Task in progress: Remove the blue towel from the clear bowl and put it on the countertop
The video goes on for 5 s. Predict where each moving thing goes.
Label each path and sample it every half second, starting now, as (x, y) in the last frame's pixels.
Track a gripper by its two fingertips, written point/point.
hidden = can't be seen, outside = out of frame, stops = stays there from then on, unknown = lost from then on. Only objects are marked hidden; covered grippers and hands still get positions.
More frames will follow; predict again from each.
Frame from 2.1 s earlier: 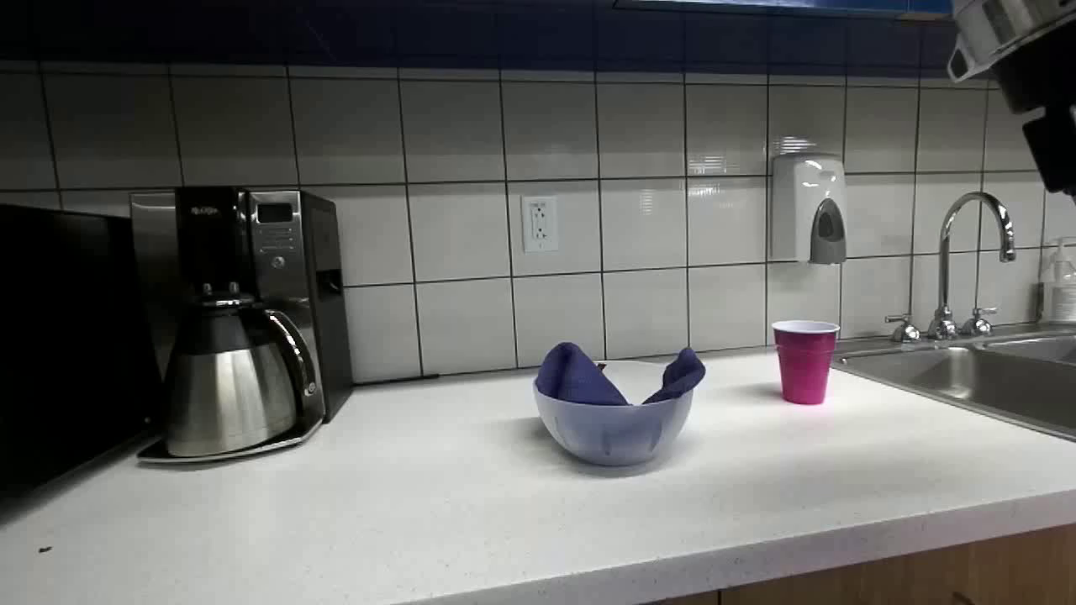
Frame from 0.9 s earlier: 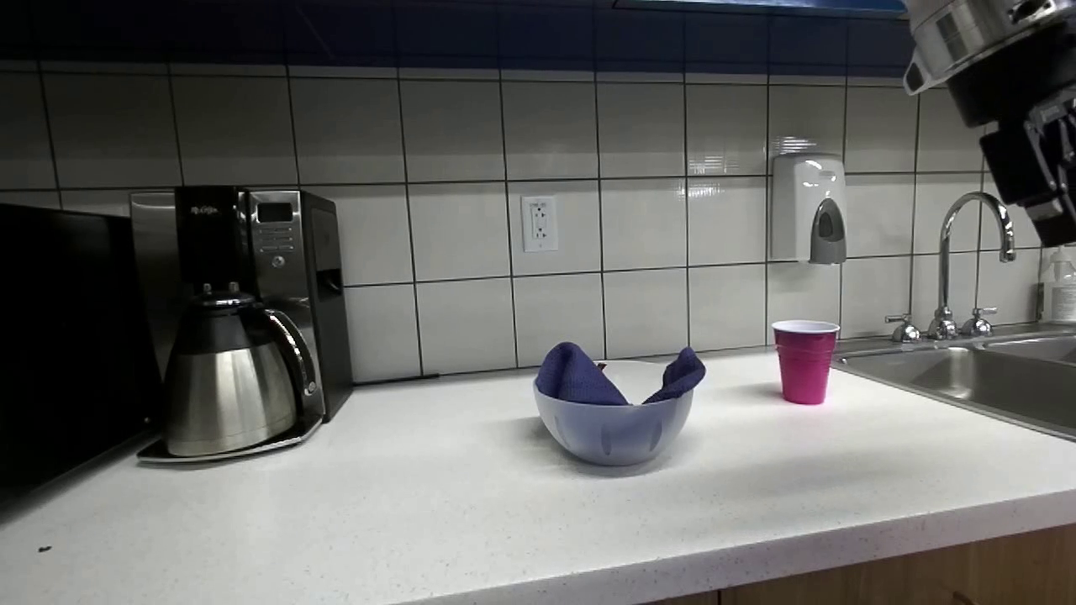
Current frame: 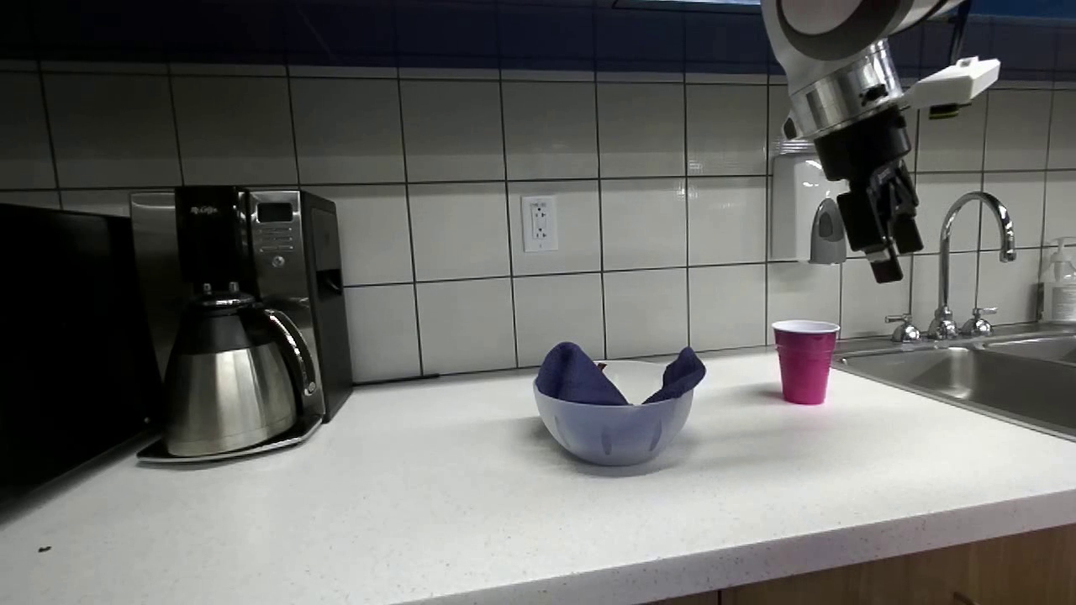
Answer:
gripper: (909, 252)/(895, 279) (832, 264)/(816, 291) (765, 284)/(737, 310) (707, 293)/(672, 317) (662, 308)/(624, 331) (625, 309)/(585, 332) (613, 339)/(570, 362) (614, 348)/(572, 371) (612, 349)/(570, 372) (613, 358)/(571, 381) (603, 372)/(555, 395)

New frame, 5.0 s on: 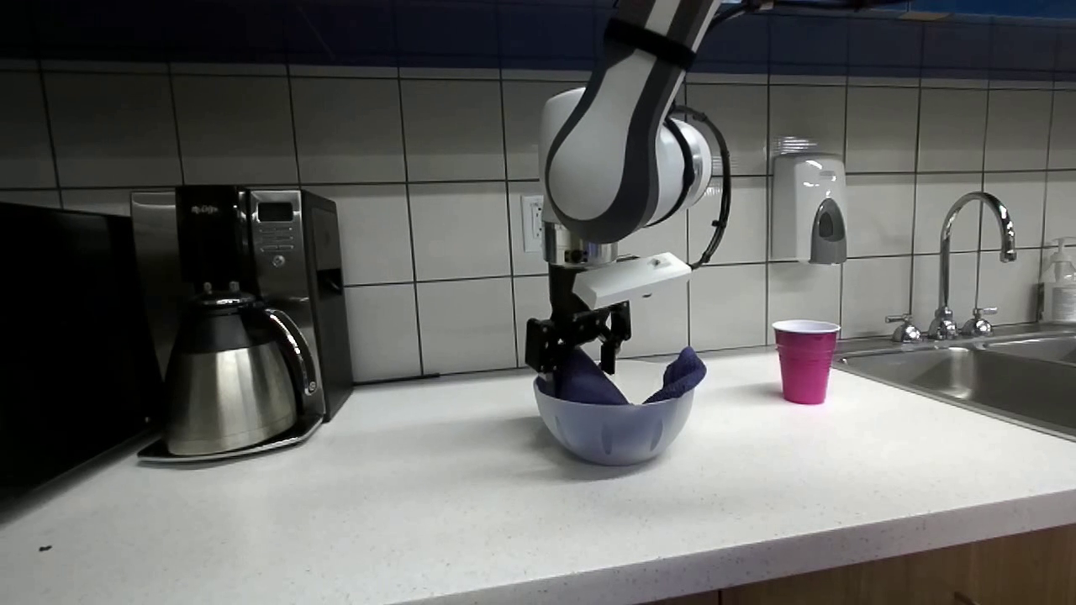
blue towel: (612, 403) (614, 406) (614, 407) (614, 408) (612, 407) (605, 393) (594, 358) (608, 323) (670, 300) (744, 301) (818, 328)
gripper: (603, 372)/(555, 395) (619, 384)/(572, 410) (620, 392)/(573, 420) (607, 410)/(583, 424) (594, 414)/(592, 415) (573, 380)/(571, 381) (579, 334)/(577, 335) (594, 292)/(592, 293) (656, 243)/(654, 244) (736, 244)/(734, 245) (824, 263)/(821, 264)

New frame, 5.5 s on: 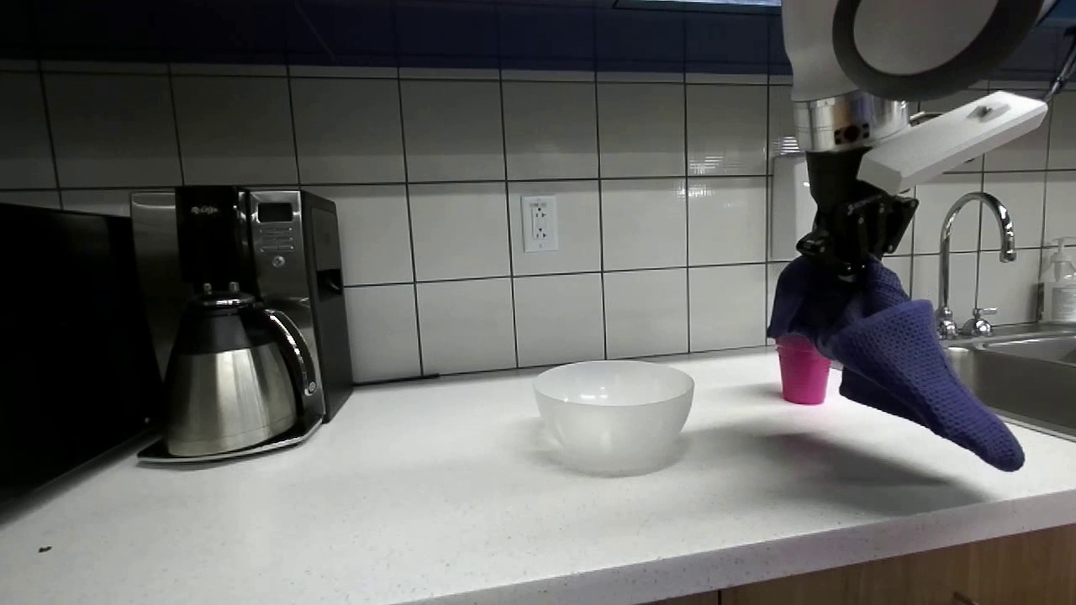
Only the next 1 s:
blue towel: (886, 353) (898, 406) (904, 452)
gripper: (861, 293)/(858, 295) (866, 337)/(864, 339) (871, 337)/(843, 356)

